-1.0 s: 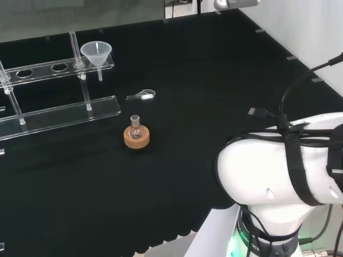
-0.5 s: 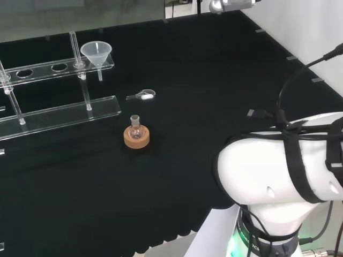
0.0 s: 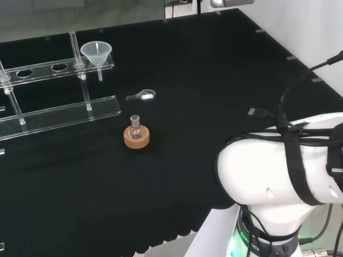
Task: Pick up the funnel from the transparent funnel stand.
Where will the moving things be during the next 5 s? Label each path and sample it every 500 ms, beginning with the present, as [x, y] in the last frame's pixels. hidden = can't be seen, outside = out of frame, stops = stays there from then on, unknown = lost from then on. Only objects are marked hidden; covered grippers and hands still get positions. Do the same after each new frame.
robot's hand: outside outside outside outside [110, 13] [97, 34] [90, 41] [88, 46] [88, 53] [90, 55] [99, 54]

